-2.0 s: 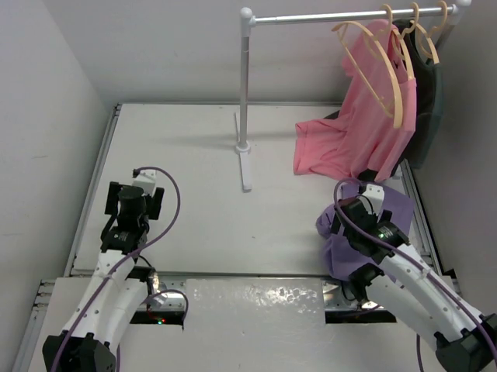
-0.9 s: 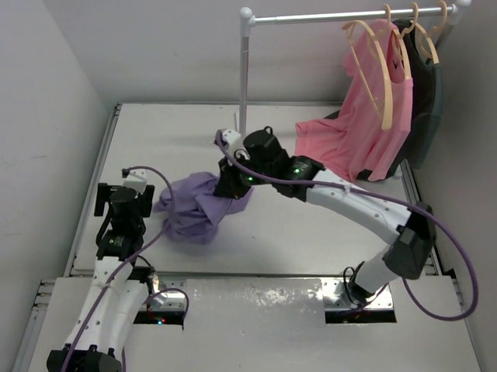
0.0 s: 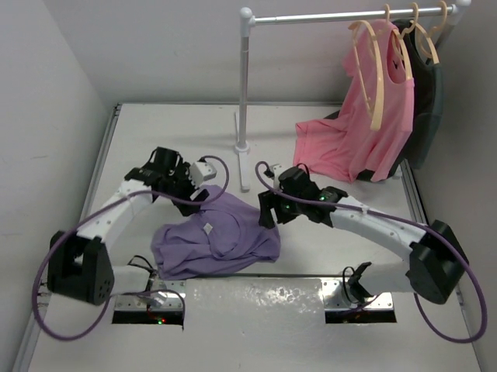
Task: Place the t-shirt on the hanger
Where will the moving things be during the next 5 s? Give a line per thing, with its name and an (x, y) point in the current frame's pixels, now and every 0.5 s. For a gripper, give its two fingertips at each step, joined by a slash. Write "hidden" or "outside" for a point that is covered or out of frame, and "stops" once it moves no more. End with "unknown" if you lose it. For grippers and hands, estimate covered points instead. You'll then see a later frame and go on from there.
purple t-shirt: (215, 239) (213, 238) (211, 236) (212, 238) (214, 239) (214, 239) (214, 239) (212, 232) (218, 210) (229, 192) (233, 206)
robot's left gripper: (189, 192)/(199, 210) (202, 200)/(212, 211) (235, 164)/(236, 164) (266, 179)/(266, 201) (210, 169)/(219, 175) (213, 215)/(226, 220) (219, 223)/(220, 224) (216, 207)/(217, 208) (190, 100)/(191, 102) (200, 192)/(204, 217) (209, 202)/(213, 216)
robot's right gripper: (260, 221)/(277, 214) (252, 215)/(269, 207) (250, 245)/(251, 244) (237, 256)/(243, 232) (258, 208)/(274, 197) (250, 190)/(263, 182) (249, 191)/(262, 181) (257, 190)/(258, 190) (278, 126)/(279, 125) (287, 200)/(288, 199) (288, 212)/(309, 200)

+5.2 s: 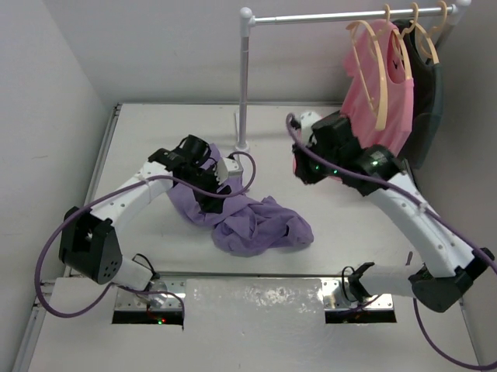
purple t-shirt: (235, 211) (235, 211) (235, 211) (235, 211) (235, 211) (235, 211) (235, 211) (235, 211) (233, 209) (232, 207) (227, 201)
light wooden hanger: (372, 64) (372, 64) (372, 64) (373, 64) (368, 55) (367, 51) (354, 92) (342, 140) (332, 167) (321, 178) (318, 183)
robot's left gripper: (218, 198)/(223, 212) (222, 179)/(231, 193) (221, 185)/(230, 199) (221, 187)/(230, 201) (220, 191)/(229, 205) (220, 194)/(229, 208) (227, 186)/(235, 201) (255, 214)/(257, 235) (245, 228)/(245, 229) (212, 174)/(213, 175) (171, 148)/(192, 163)
robot's right gripper: (297, 172)/(301, 170) (365, 60)/(398, 56) (379, 51)/(401, 49) (378, 50)/(400, 47) (354, 67)/(368, 65) (355, 65)/(359, 64) (342, 100)/(345, 99) (335, 157)/(338, 156) (329, 184)/(331, 183) (316, 191)/(318, 190) (310, 195)/(312, 193)

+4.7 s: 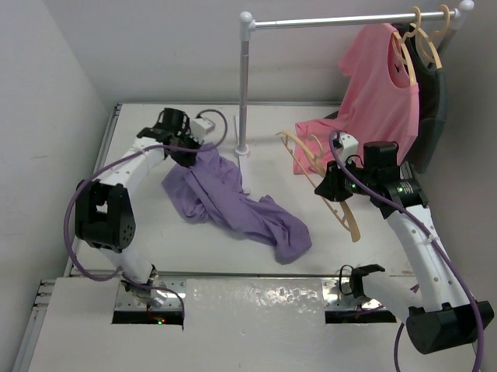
purple t-shirt: (230, 205) (225, 199) (221, 194) (221, 194) (222, 194) (224, 198) (226, 200) (225, 200) (220, 197) (217, 194) (217, 194)
light wooden hanger: (320, 178) (317, 187) (315, 195) (316, 199) (315, 201) (304, 211) (293, 213) (282, 211) (271, 209) (262, 210) (258, 211)
robot's left gripper: (193, 162)/(194, 163) (196, 163)/(205, 174) (215, 216)/(217, 233) (222, 215)/(223, 224) (224, 207)/(224, 208) (233, 179)/(234, 180) (233, 181)/(234, 182) (235, 184)/(235, 185) (230, 196)/(230, 197) (225, 193)/(223, 208) (208, 164)/(207, 193)
robot's right gripper: (315, 190)/(318, 189) (308, 201)/(310, 200) (309, 207)/(312, 206) (311, 208)/(313, 207) (310, 213)/(312, 212) (302, 229)/(303, 227) (295, 227)/(296, 226) (281, 225)/(283, 223) (266, 222)/(267, 219) (254, 219)/(255, 216) (252, 224)/(253, 221)

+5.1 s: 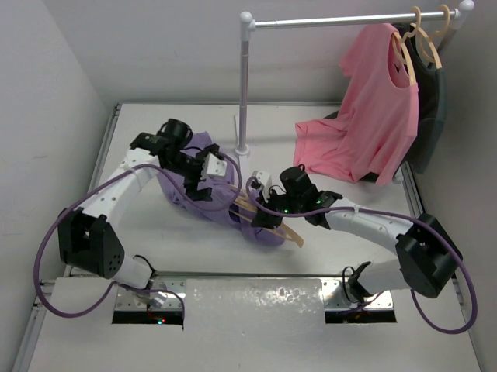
purple t-shirt: (217, 194) (217, 194) (215, 194) (210, 189) (207, 188) (219, 192) (224, 192) (226, 191) (231, 190) stops
light wooden hanger: (258, 212) (257, 209) (245, 185) (229, 151) (229, 147) (230, 159) (232, 164) (233, 166) (236, 170) (235, 170) (230, 163)
robot's left gripper: (218, 171)/(212, 200) (222, 193)/(220, 199) (206, 182)/(207, 184) (195, 154)/(196, 156) (195, 155)/(197, 157) (192, 164)/(194, 166) (195, 162)/(195, 165) (192, 152)/(193, 154) (195, 151)/(195, 154) (193, 153)/(194, 155) (185, 142)/(186, 144)
robot's right gripper: (251, 224)/(252, 221) (251, 223)/(252, 220) (240, 184)/(259, 163) (232, 197)/(239, 191) (225, 206)/(241, 196) (284, 188)/(285, 188) (290, 194)/(291, 194) (291, 196)/(292, 196) (298, 194)/(298, 194) stops

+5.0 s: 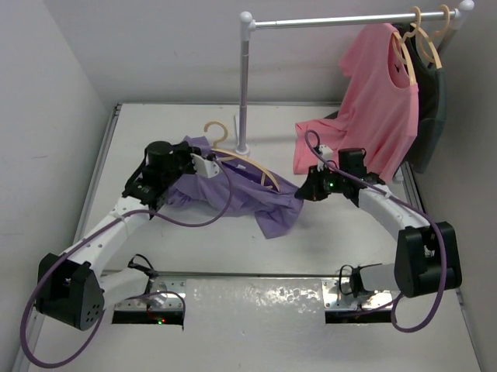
purple t-shirt: (231, 189) (221, 188) (230, 188) (230, 192) (233, 200) (247, 212) (259, 216) (263, 213) (266, 211) (269, 211) (271, 209)
light wooden hanger: (230, 163) (231, 177) (241, 175) (245, 184) (249, 191) (269, 195) (291, 197) (295, 194) (298, 191) (301, 191) (302, 188)
robot's left gripper: (185, 142)/(186, 144) (193, 157)/(193, 159) (209, 166)/(209, 168) (215, 173)/(215, 175) (214, 175)/(215, 178) (229, 178)/(229, 181) (214, 177)/(215, 189) (217, 174)/(220, 195) (211, 174)/(211, 179) (215, 173)/(216, 187) (225, 182)/(225, 183)
robot's right gripper: (296, 195)/(297, 195) (282, 188)/(282, 188) (267, 182)/(284, 170) (258, 186)/(267, 167) (255, 194)/(255, 193) (279, 198)/(280, 196) (302, 201)/(304, 199) (305, 191)/(307, 188) (310, 194)/(312, 192) (311, 194)/(313, 192) (314, 191)/(316, 189)

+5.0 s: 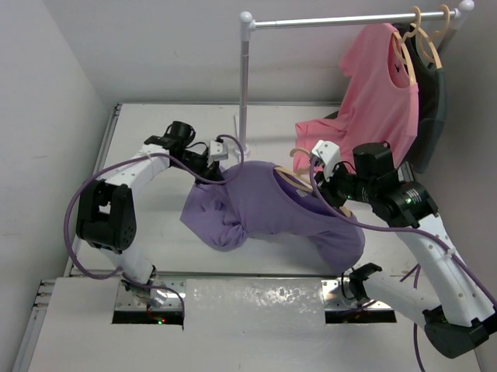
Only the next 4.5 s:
purple t-shirt: (271, 209) (291, 187) (328, 144) (320, 125) (293, 121) (289, 113) (285, 105) (284, 117) (286, 115) (287, 113)
light wooden hanger: (302, 188) (318, 154) (353, 94) (320, 73) (288, 69) (283, 61) (278, 53) (282, 59) stops
robot's left gripper: (225, 182)/(225, 183) (213, 158)/(219, 179) (204, 134)/(216, 155) (198, 139)/(213, 160) (197, 146)/(212, 165) (197, 153)/(212, 172) (196, 157)/(211, 175) (196, 162)/(211, 180) (181, 173)/(201, 188) (171, 173)/(195, 186)
robot's right gripper: (314, 191)/(316, 189) (325, 173)/(327, 170) (375, 101)/(378, 99) (323, 93)/(326, 91) (298, 78)/(301, 76) (286, 64)/(289, 63) (279, 72)/(294, 67) (292, 97)/(327, 83) (323, 212)/(352, 207) (325, 219)/(353, 220)

